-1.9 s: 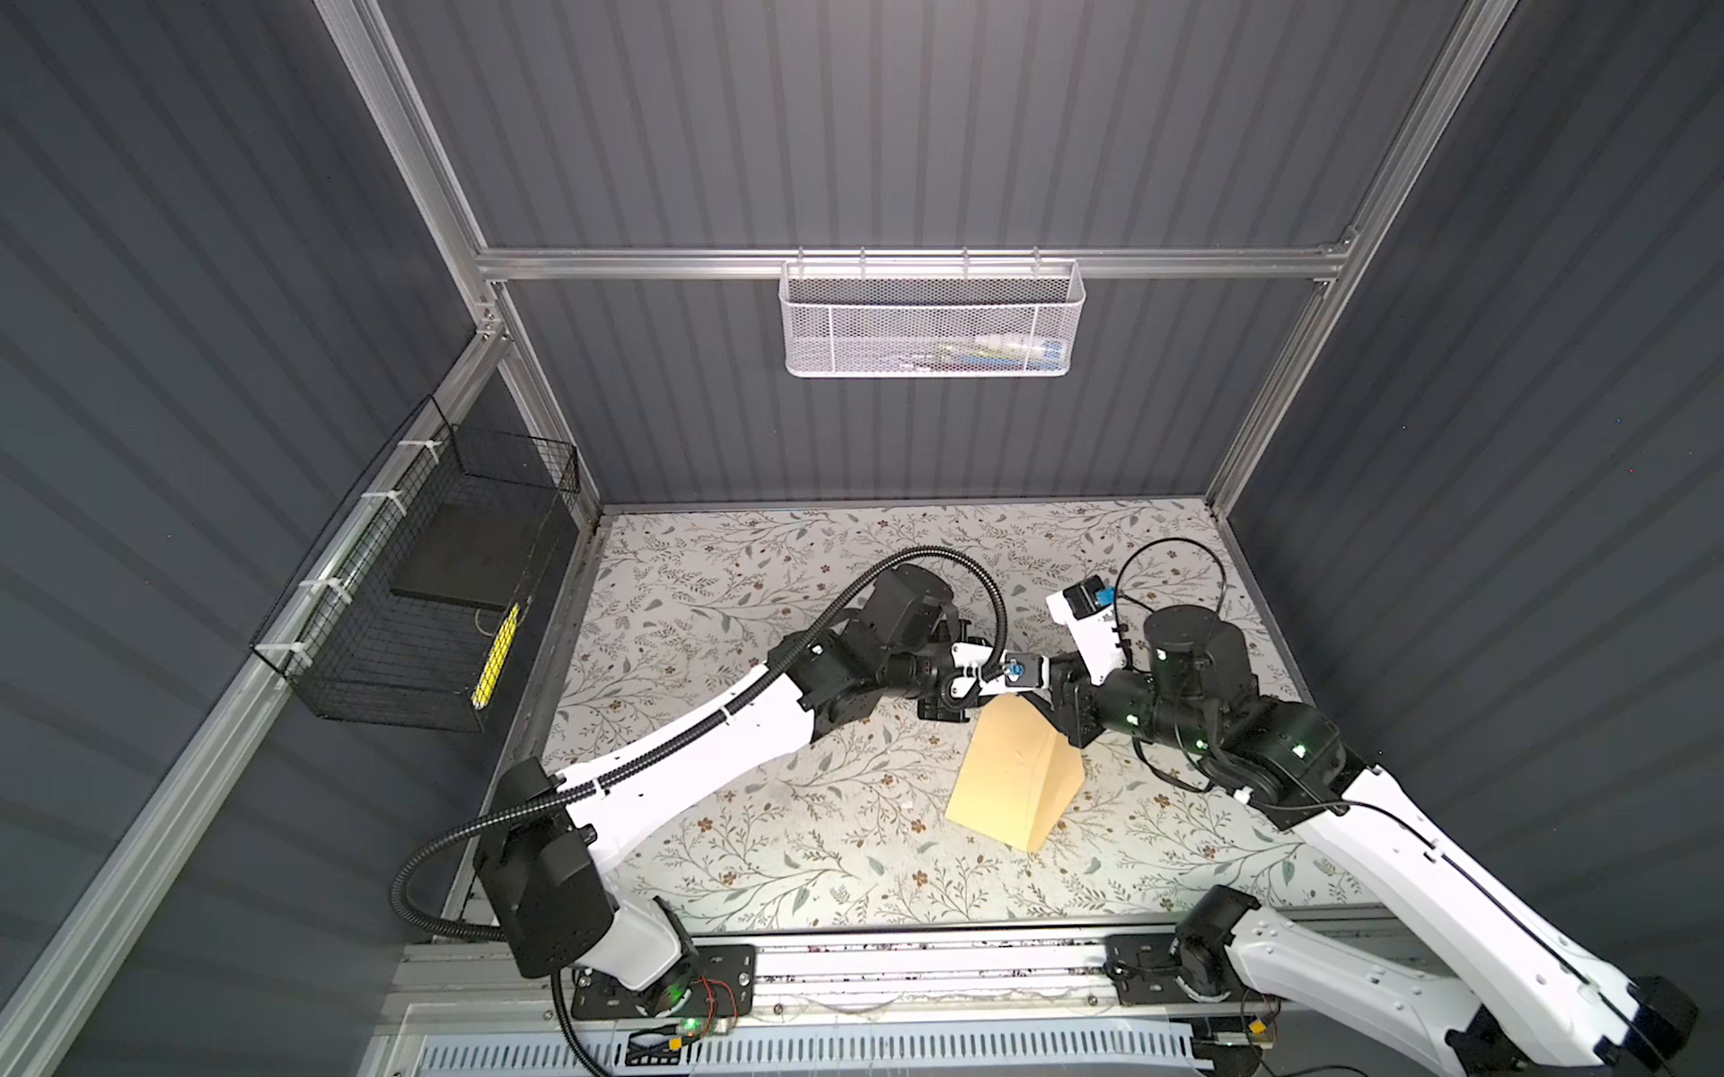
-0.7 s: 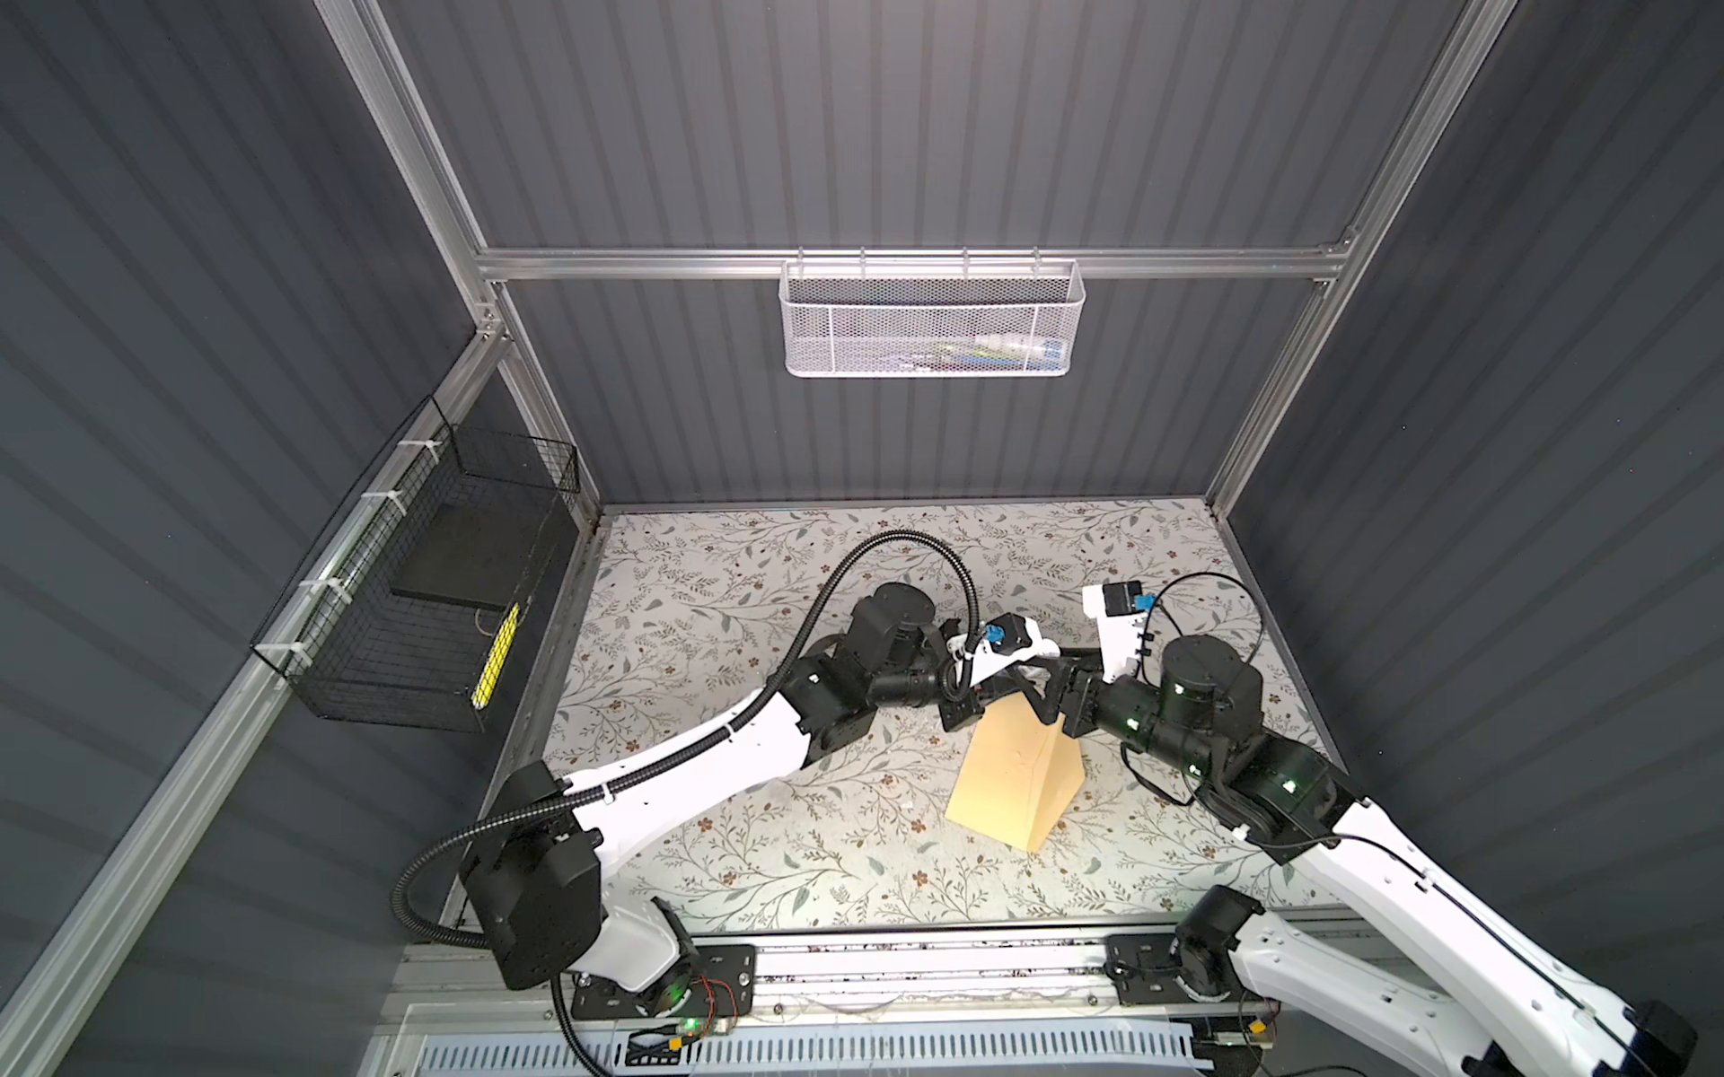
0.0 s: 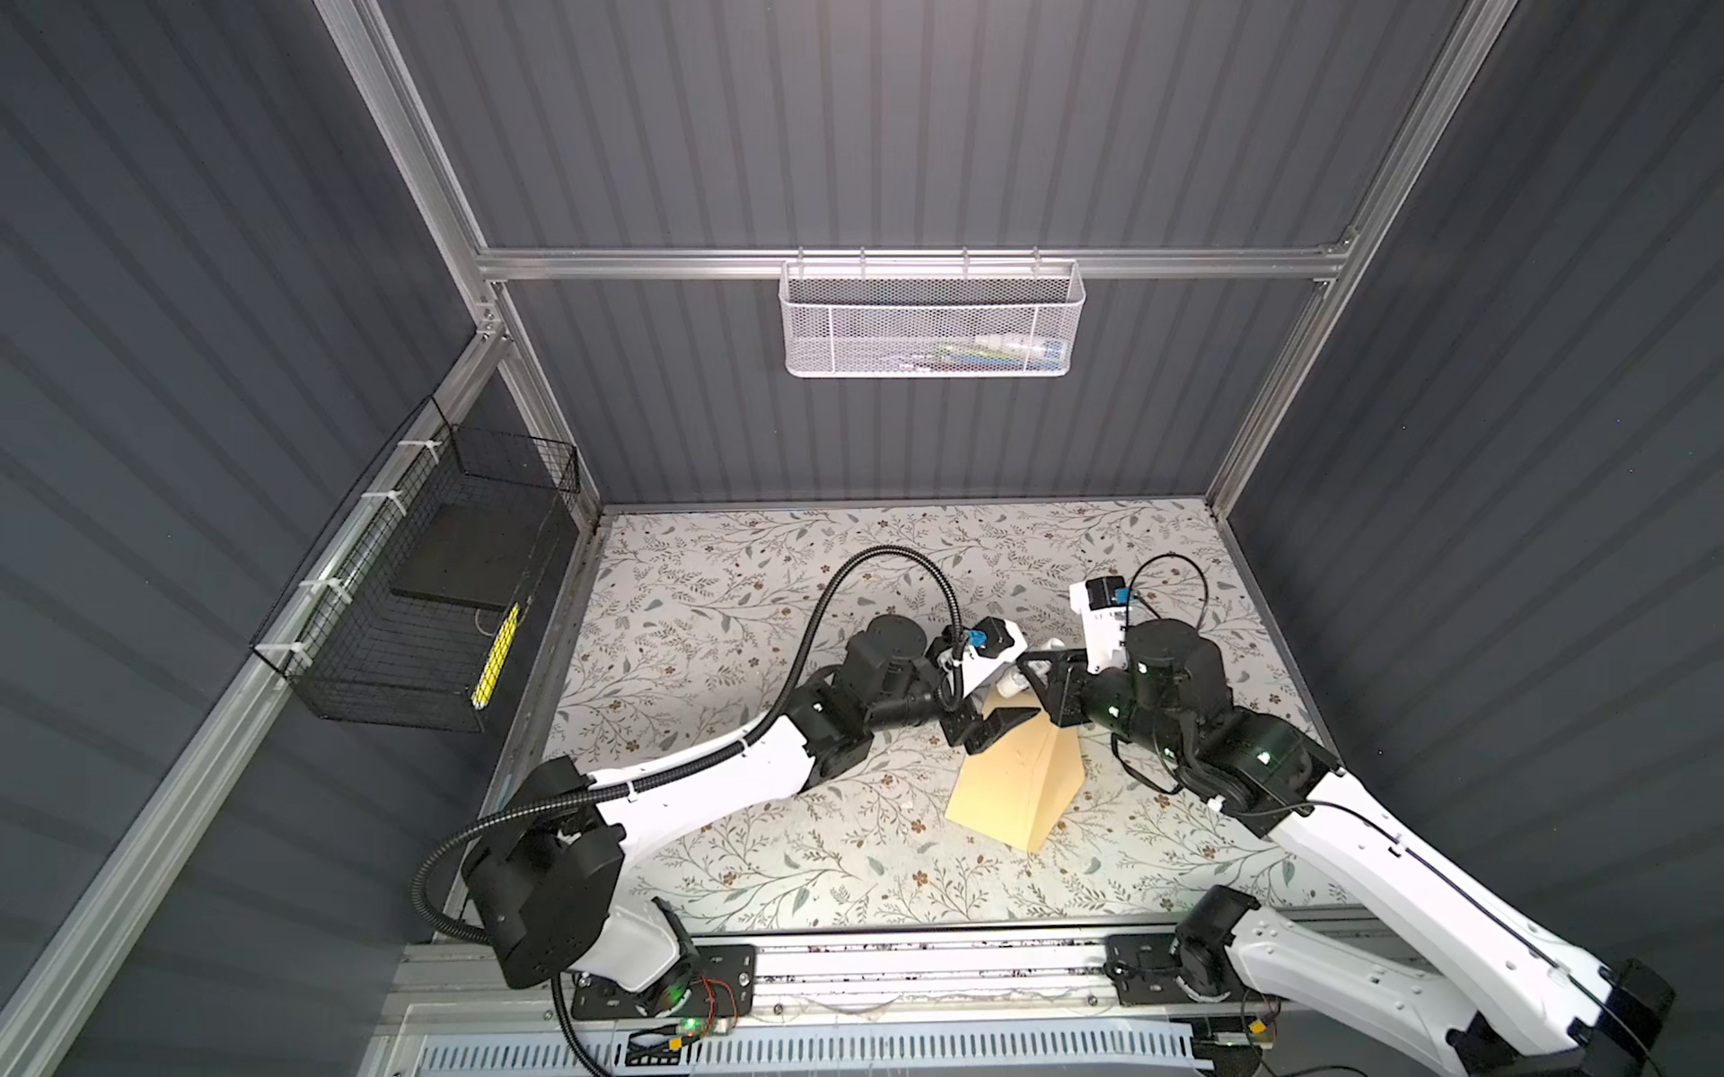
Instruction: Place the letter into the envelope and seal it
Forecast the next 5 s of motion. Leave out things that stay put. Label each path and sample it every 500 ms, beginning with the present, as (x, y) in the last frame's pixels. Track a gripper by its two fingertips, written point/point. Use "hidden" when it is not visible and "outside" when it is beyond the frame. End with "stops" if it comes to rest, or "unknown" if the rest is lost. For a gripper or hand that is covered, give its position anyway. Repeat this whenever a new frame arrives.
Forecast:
robot's left gripper: (1007, 650)/(1036, 708) (938, 690)/(953, 704) (964, 786)/(964, 786) (973, 819)/(973, 819) (970, 816)/(970, 816) stops
robot's right gripper: (1019, 657)/(1033, 655) (1043, 653)/(1059, 652) (1037, 695)/(1052, 694) (1030, 697)/(1045, 696) (1027, 711)/(1041, 710) (1015, 729)/(1029, 727) (1007, 744)/(1021, 743) (1027, 732)/(1041, 732) (1028, 744)/(1042, 743) (1018, 766)/(1032, 766) (1011, 781)/(1025, 782)

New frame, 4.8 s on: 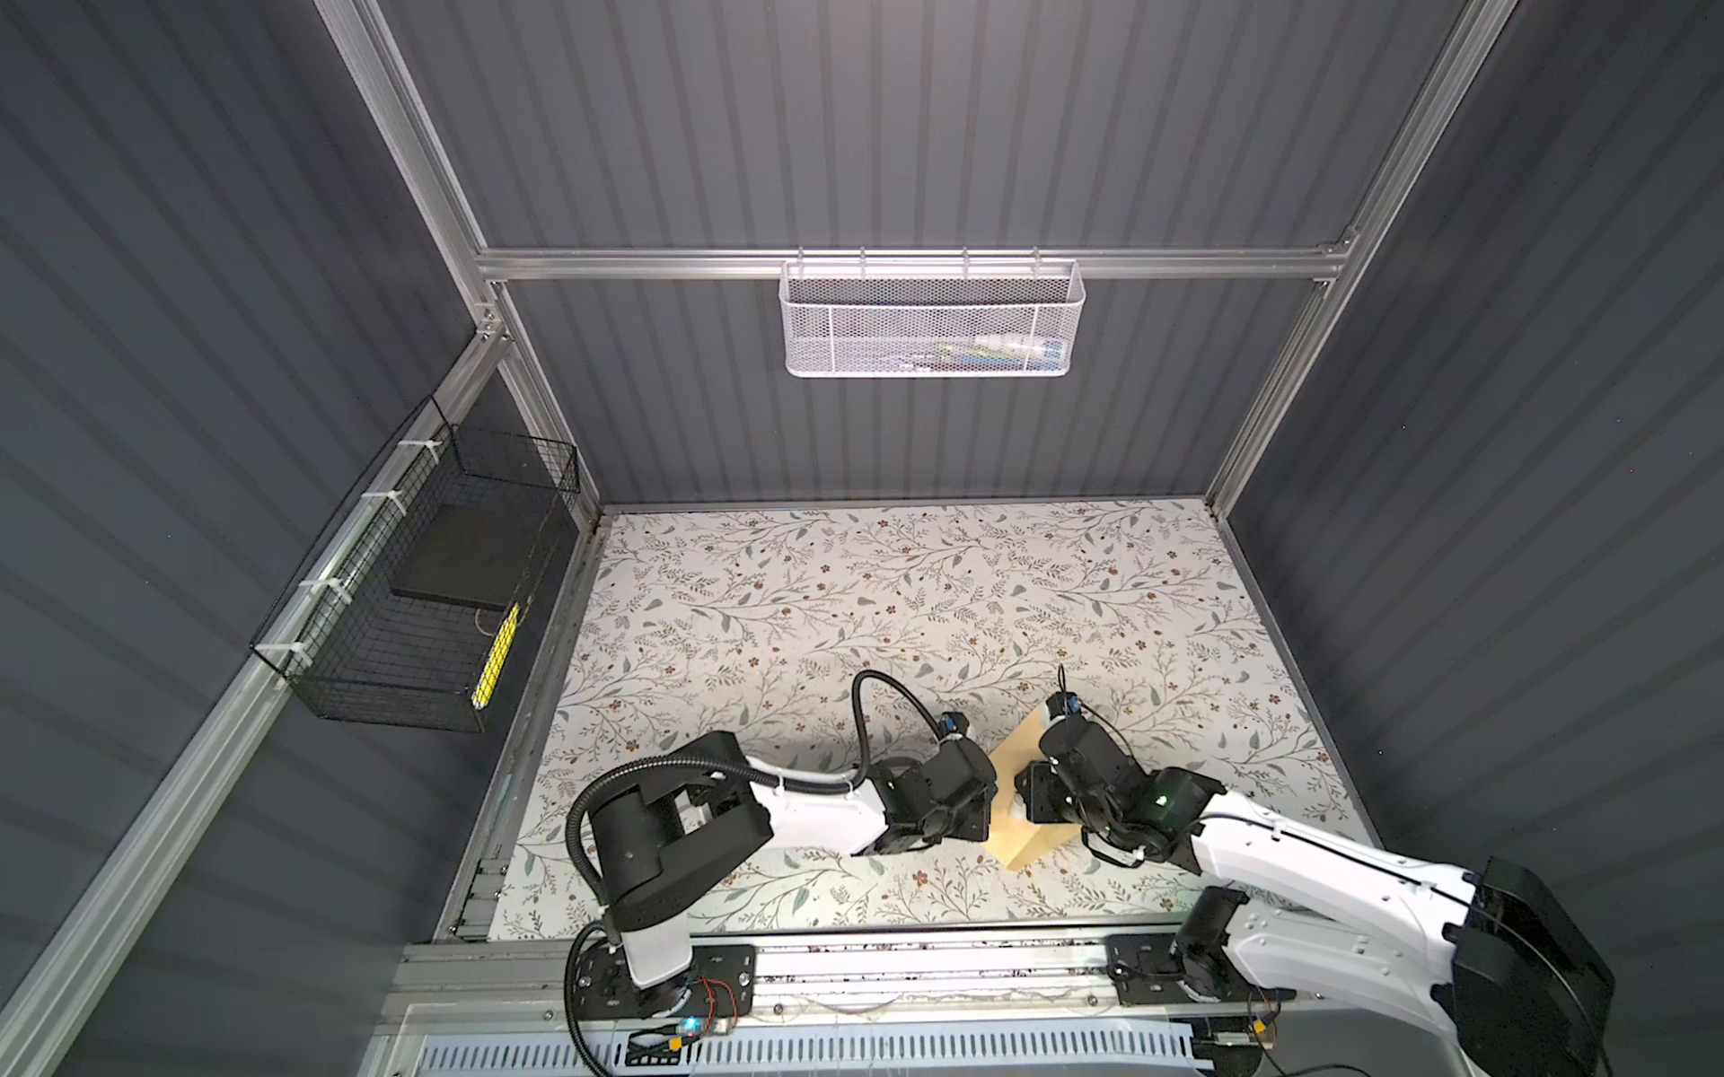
white glue stick: hidden hidden (1080, 765) hidden hidden hidden hidden (1071, 662) (1055, 579) (1012, 559) (1006, 571)
robot's left gripper: (978, 806)/(978, 806) (978, 806)/(978, 806) (978, 806)/(978, 806) (980, 805)/(980, 805) (982, 804)/(982, 804) (982, 804)/(982, 804) (983, 804)/(983, 804) (986, 740)/(1019, 738) (983, 598)/(1020, 574) (988, 574)/(1000, 542) (984, 557)/(988, 541)
robot's right gripper: (1016, 779)/(1030, 779) (1022, 775)/(1036, 777) (1087, 730)/(1102, 734) (1098, 713)/(1113, 718) (1092, 711)/(1107, 715) (1084, 722)/(1099, 726) (1045, 739)/(1060, 743) (1073, 642)/(1086, 646) (1053, 554)/(1065, 551) (1008, 560)/(1021, 553) (991, 574)/(1003, 566)

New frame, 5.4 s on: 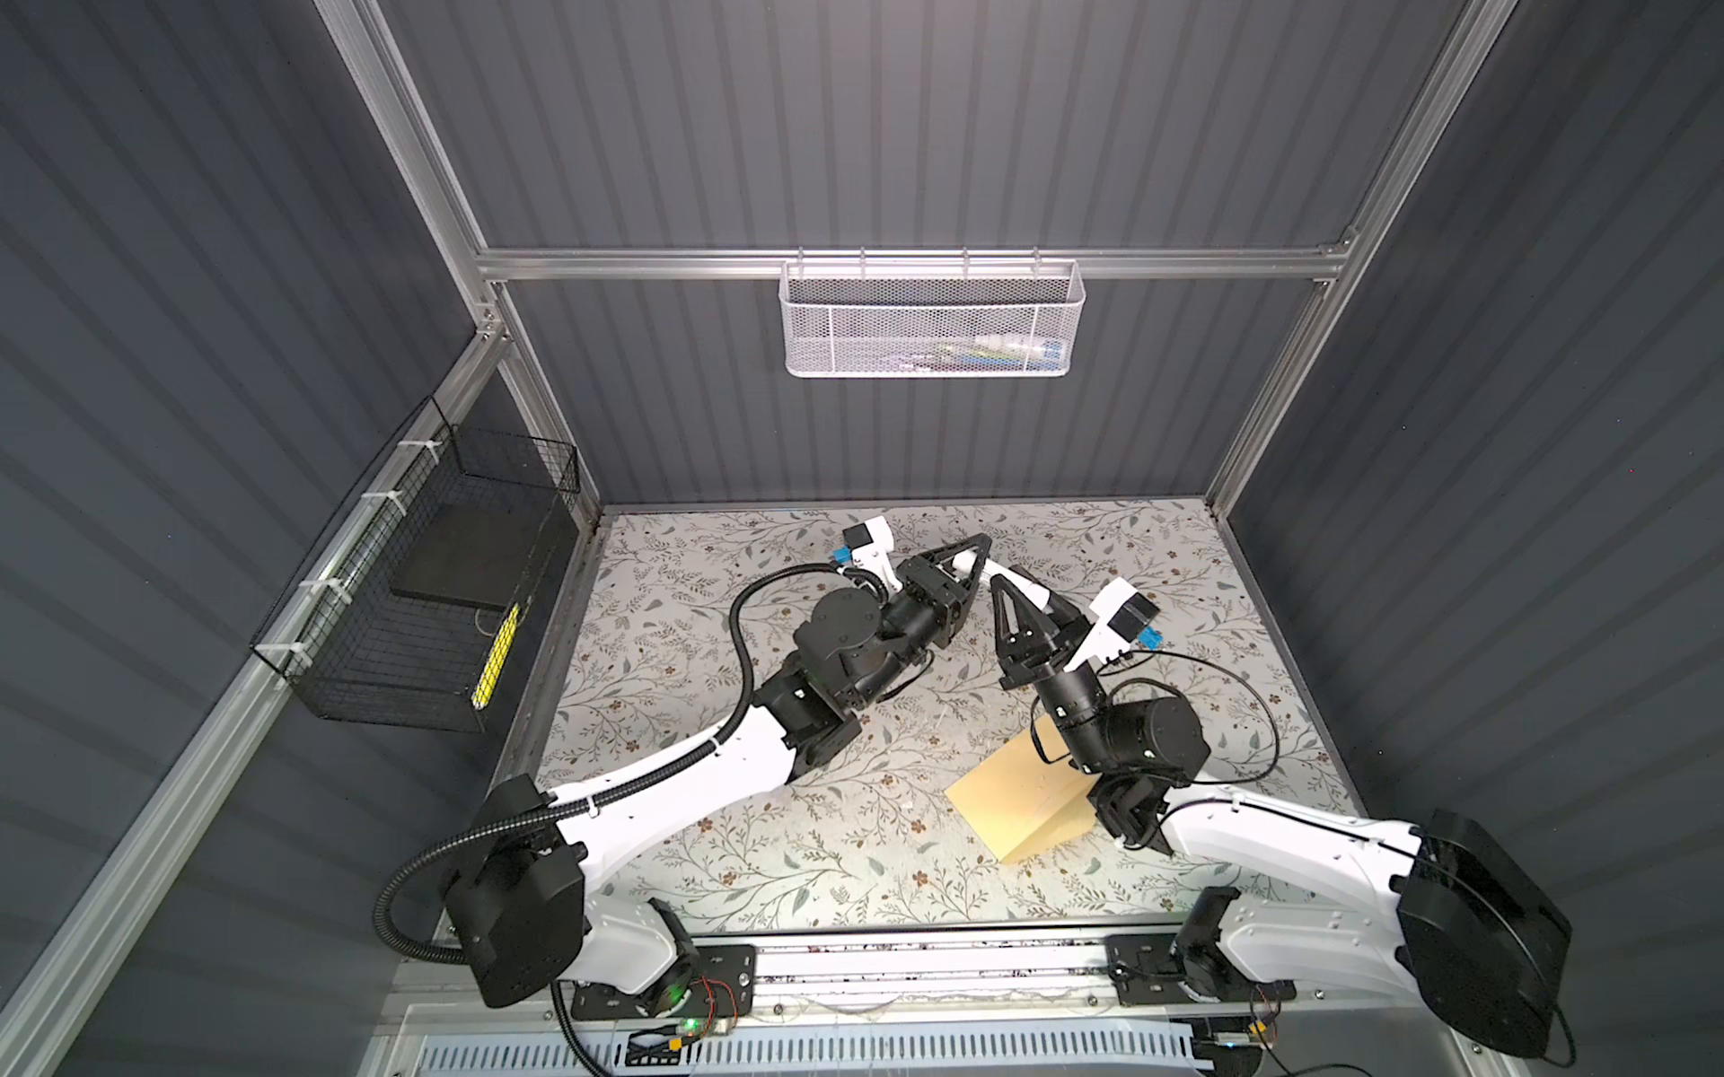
white glue stick: (1002, 579) (1002, 592) (1001, 597) (998, 598) (996, 598) (992, 596) (988, 593) (985, 597) (982, 601) (978, 603) (959, 598)
robot's left gripper: (988, 552)/(990, 541) (992, 558)/(996, 550) (990, 565)/(996, 558) (989, 570)/(996, 562) (986, 569)/(994, 561) (973, 582)/(999, 554) (979, 592)/(999, 560) (989, 579)/(994, 570) stops
robot's right gripper: (996, 582)/(1009, 573) (989, 616)/(1030, 587) (999, 630)/(1023, 610) (1000, 628)/(1018, 613) (1006, 621)/(1012, 615) (1010, 614)/(1017, 609) (993, 609)/(1001, 604) (995, 605)/(1003, 600) (994, 605)/(1002, 600) (974, 619)/(981, 612) (961, 628)/(978, 613)

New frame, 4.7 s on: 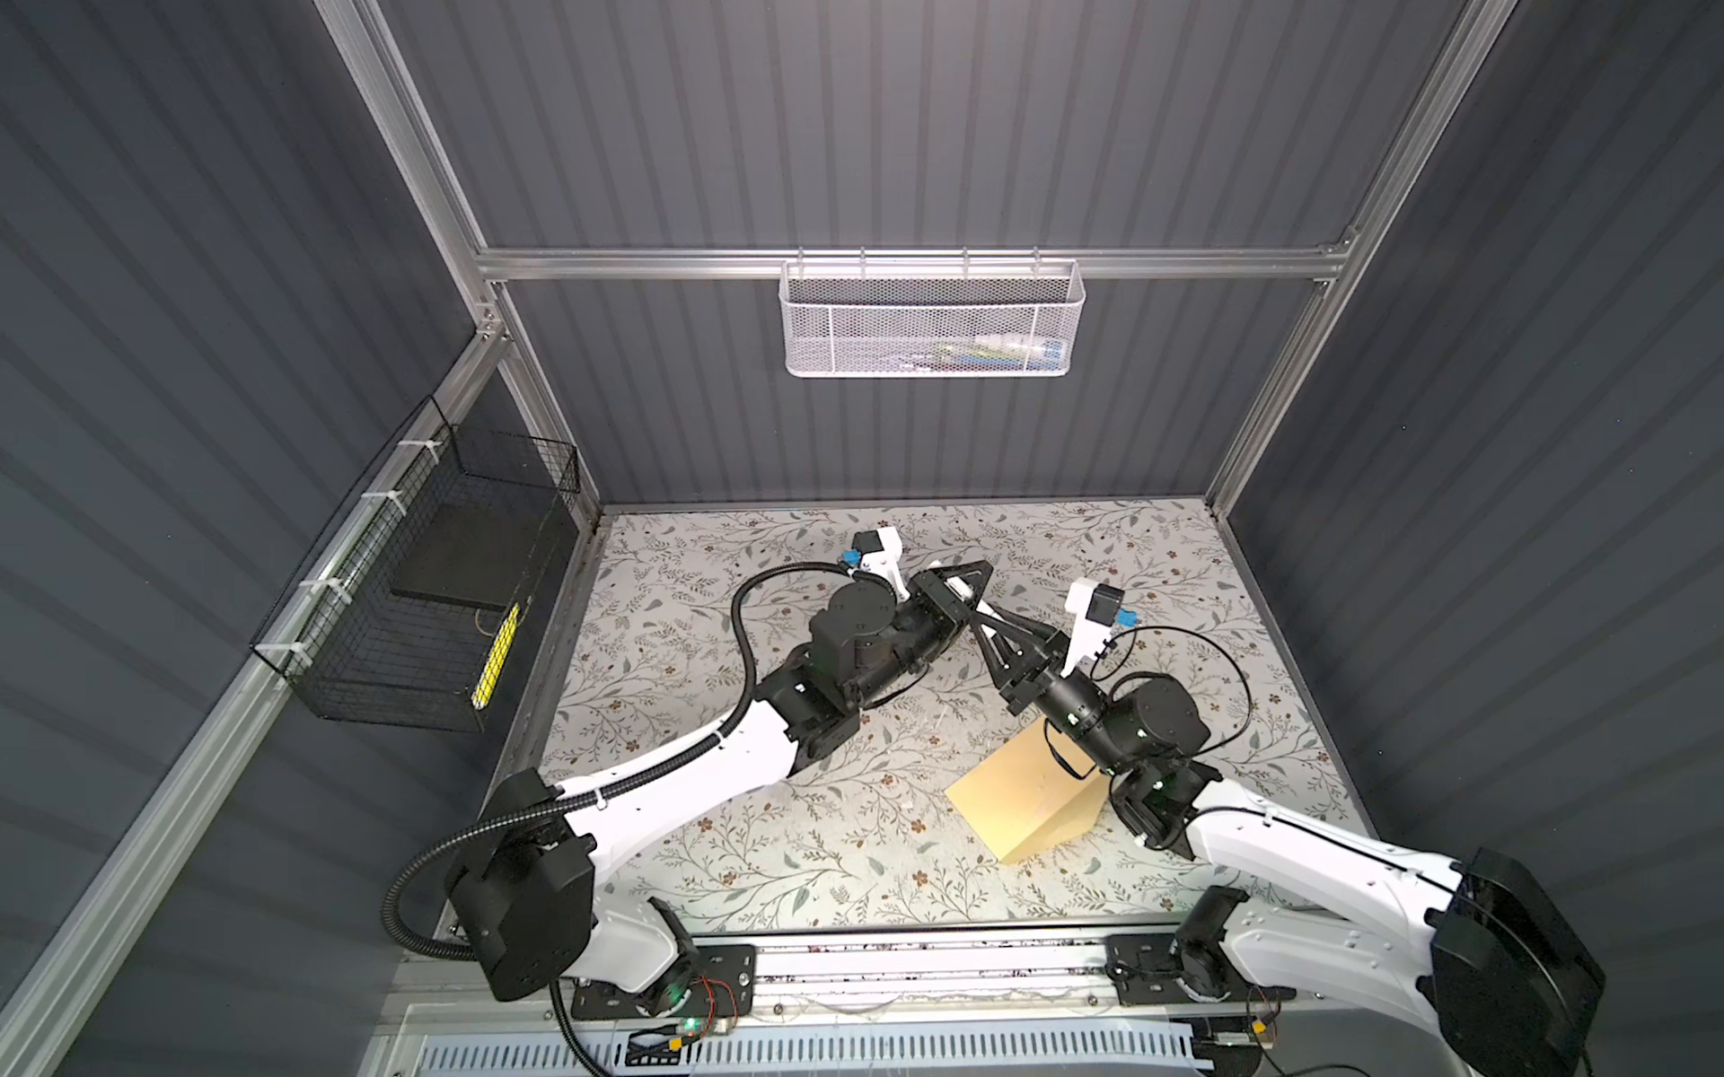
white glue stick: (975, 603) (948, 595) (867, 582) (860, 592) (862, 592) (867, 590) (867, 587) (868, 576) stops
robot's left gripper: (986, 578)/(992, 569) (959, 566)/(966, 557) (873, 551)/(881, 542) (859, 561)/(868, 552) (861, 563)/(870, 554) (867, 561)/(875, 551) (868, 557)/(876, 548) (869, 557)/(876, 548) (883, 531)/(890, 525) stops
robot's right gripper: (972, 619)/(979, 613) (954, 645)/(986, 616) (958, 670)/(1004, 622) (921, 646)/(970, 580) (907, 647)/(950, 577) (879, 640)/(903, 598) (872, 630)/(891, 597) (925, 573)/(952, 552) (915, 552)/(906, 577) (892, 575)/(882, 597) (893, 585)/(886, 598)

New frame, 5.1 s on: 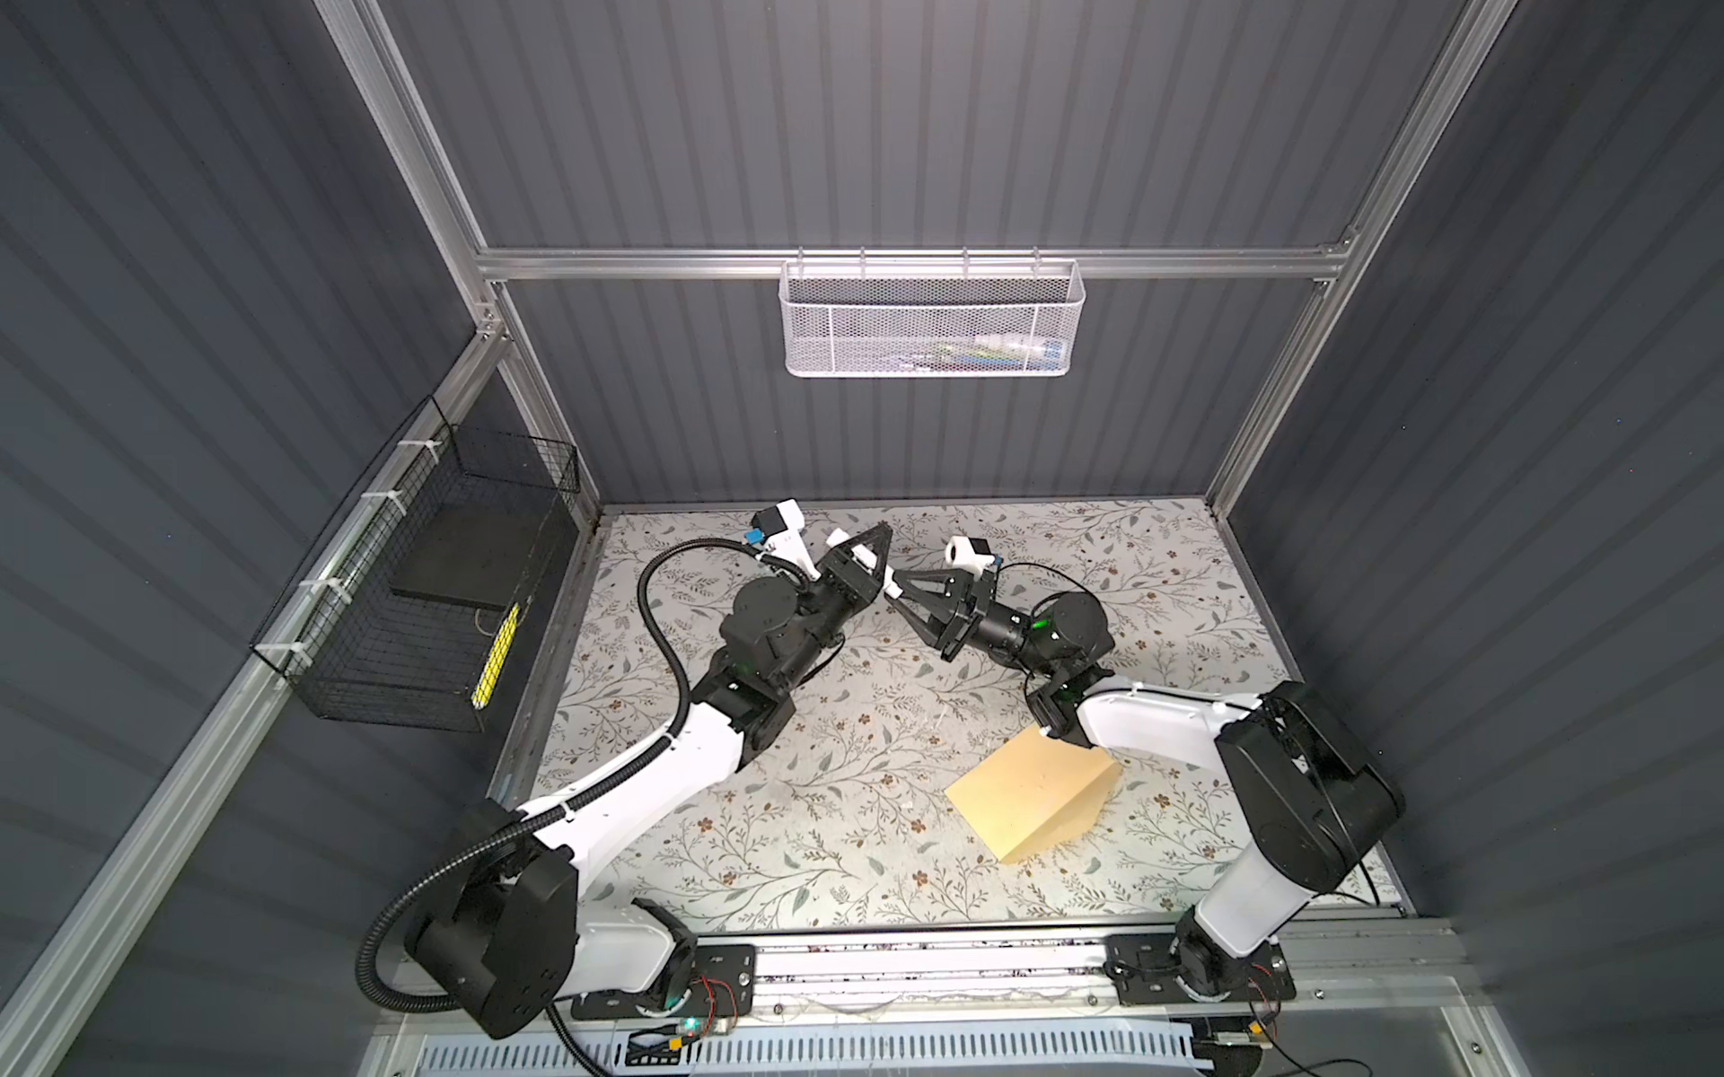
white glue stick: (867, 563) (879, 577) (891, 590) (893, 583) (892, 564) (889, 562) (887, 602) (873, 672) (859, 738) (849, 786) (849, 786)
robot's left gripper: (879, 533)/(886, 527) (888, 541)/(895, 533) (898, 572)/(906, 562) (903, 556)/(910, 547) (901, 533)/(907, 525) (899, 533)/(905, 525) (896, 560)/(904, 552) (870, 744)/(885, 744) (840, 771)/(871, 780) (870, 715)/(909, 722) (984, 724)/(989, 725)
robot's right gripper: (893, 585)/(887, 597) (898, 593)/(896, 600) (894, 621)/(905, 612) (919, 664)/(974, 615) (936, 573)/(933, 599) (919, 578)/(906, 604) (933, 600)/(924, 634) (1040, 719)/(1079, 752) (1067, 812)/(1124, 851) (1102, 831)/(1134, 855) (1090, 837)/(1091, 837)

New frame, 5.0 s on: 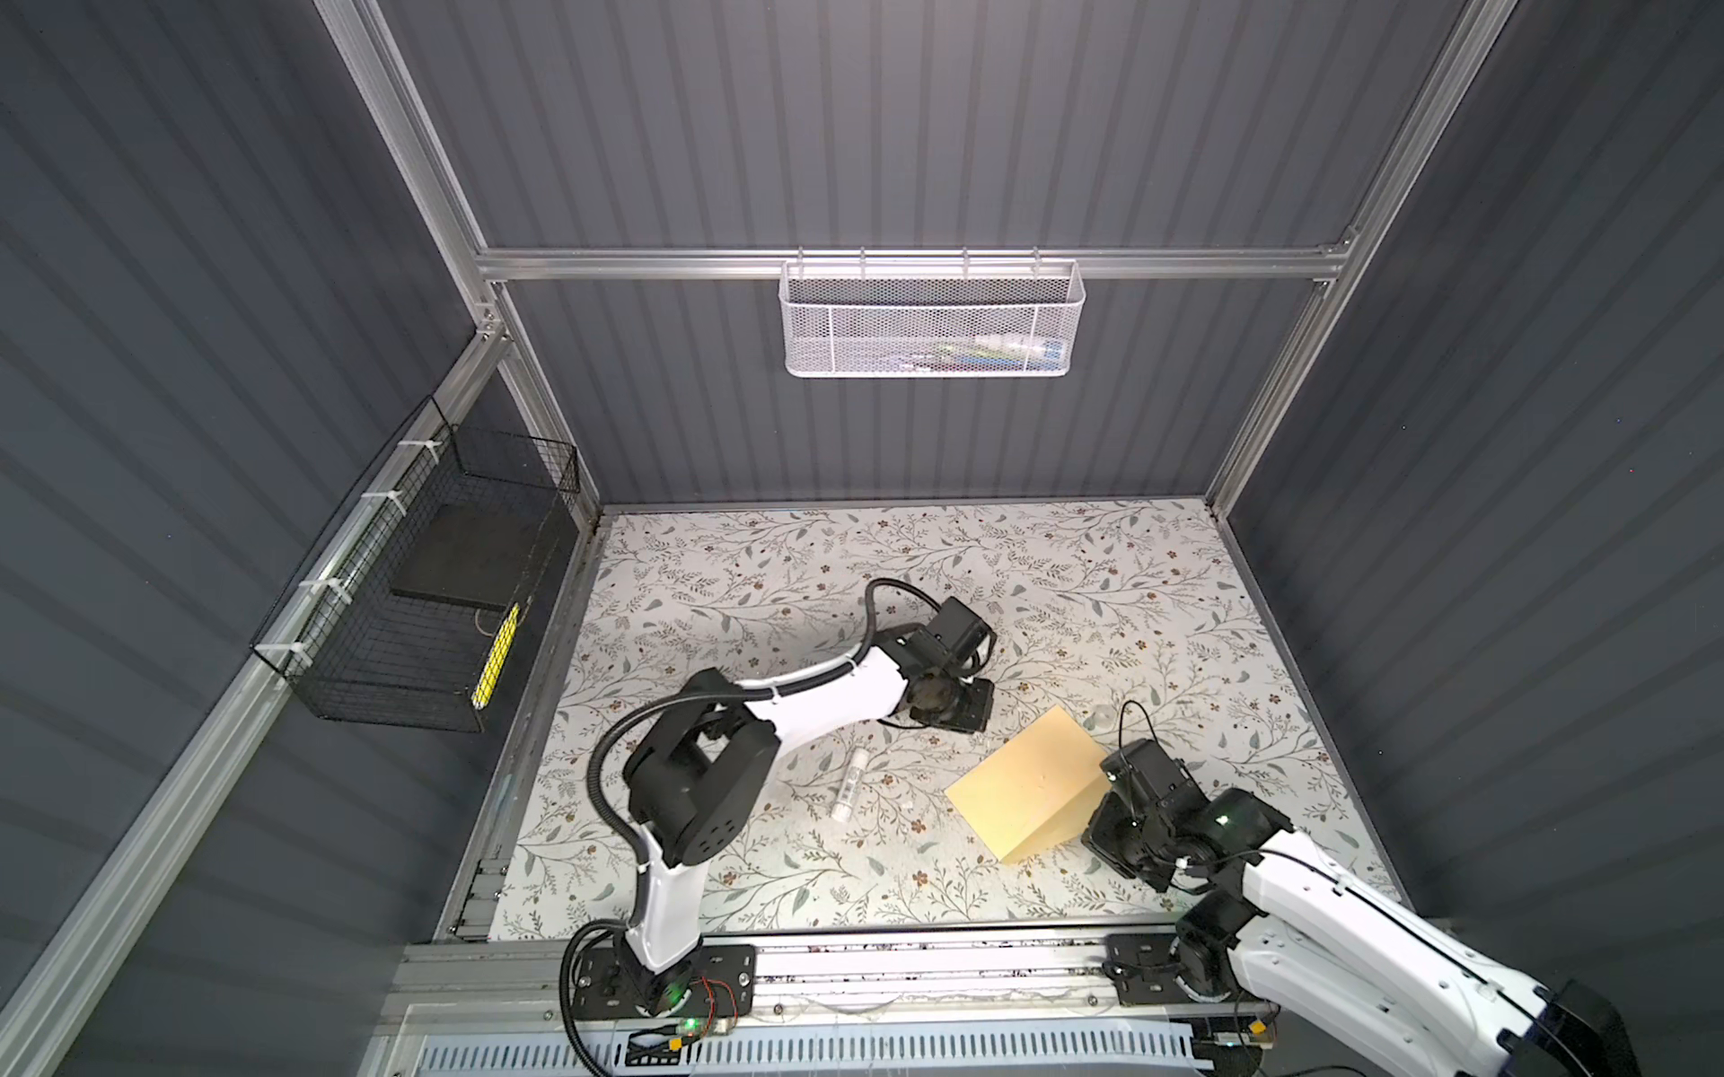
robot's left gripper: (980, 719)/(985, 720) (1003, 756)/(1005, 756) (1006, 753)/(1007, 753) (1018, 762)/(1019, 762) (1008, 820)/(1008, 820) (1001, 823)/(1001, 823) (1000, 824)/(1000, 824) (1000, 824)/(1000, 824) (1003, 826)/(1003, 826) (1001, 823)/(1001, 823) (991, 809)/(1011, 810)
robot's right gripper: (1093, 840)/(1094, 841) (1053, 784)/(1055, 786) (1022, 758)/(1022, 759) (1024, 760)/(1024, 761) (1024, 761)/(1024, 761) (1018, 792)/(1018, 792) (1056, 769)/(1056, 770) (1092, 766)/(1093, 767) (1025, 773)/(1026, 773) (1038, 778)/(1039, 779) (1037, 751)/(1041, 755)

